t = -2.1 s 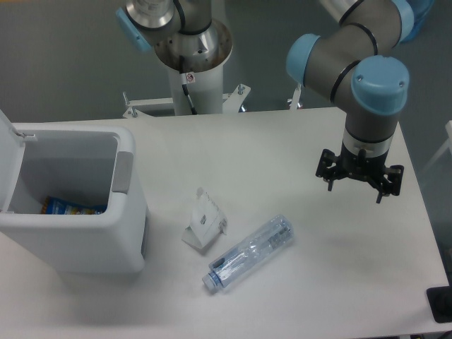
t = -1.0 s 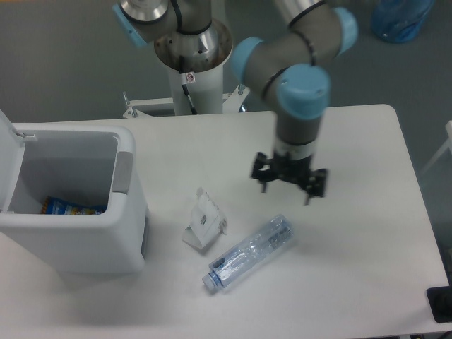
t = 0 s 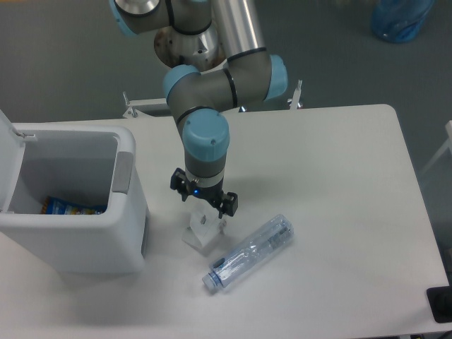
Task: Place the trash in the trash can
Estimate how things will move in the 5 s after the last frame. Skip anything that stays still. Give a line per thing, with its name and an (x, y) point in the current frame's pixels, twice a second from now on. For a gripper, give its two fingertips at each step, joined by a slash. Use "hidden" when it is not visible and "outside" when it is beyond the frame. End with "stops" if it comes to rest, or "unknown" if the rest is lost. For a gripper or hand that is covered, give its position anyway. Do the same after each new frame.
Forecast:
white plastic wrapper: (205, 222) (204, 224) (204, 224) (213, 215) (190, 195) (128, 164) (88, 176) (86, 189) (91, 198) (95, 203) (95, 203)
gripper: (220, 215)/(186, 199) (202, 216)/(201, 215) (211, 214)/(211, 214) (231, 206)/(231, 206) (214, 193)/(214, 193) (165, 154)/(165, 154) (101, 150)/(85, 140) (126, 174)/(76, 145) (236, 219)/(188, 201) (278, 262)/(233, 247) (247, 279)/(209, 259)

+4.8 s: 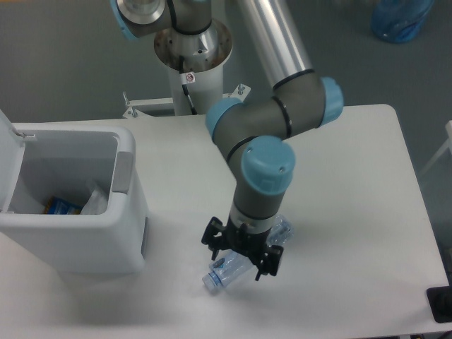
clear plastic bottle: (250, 254) (250, 254) (250, 254) (250, 254) (248, 249) (261, 248) (257, 242) (235, 234) (195, 209) (146, 175) (100, 145)
gripper: (256, 278)/(217, 260) (235, 286)/(199, 265) (225, 292)/(193, 270) (221, 295)/(194, 276) (209, 288)/(206, 286) (221, 290)/(221, 290) (223, 282)/(223, 282) (206, 262)/(206, 262) (164, 223)/(164, 223) (108, 166)/(108, 166) (62, 119)/(62, 119)

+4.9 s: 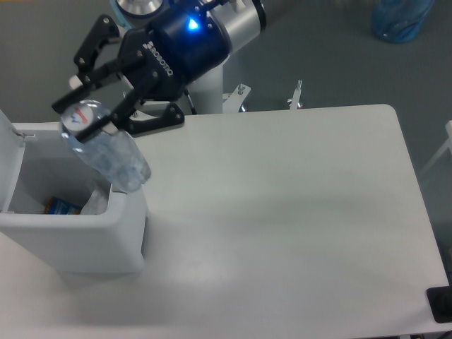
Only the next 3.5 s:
clear plastic bottle: (107, 148) (75, 133) (62, 147) (67, 158) (75, 176) (94, 188) (108, 184) (108, 184)
gripper: (71, 128)/(71, 128) (33, 94)/(33, 94) (14, 107)/(14, 107) (14, 117)/(14, 117) (40, 150)/(33, 137) (82, 184)/(57, 142) (175, 191)/(134, 150) (295, 184)/(244, 162)

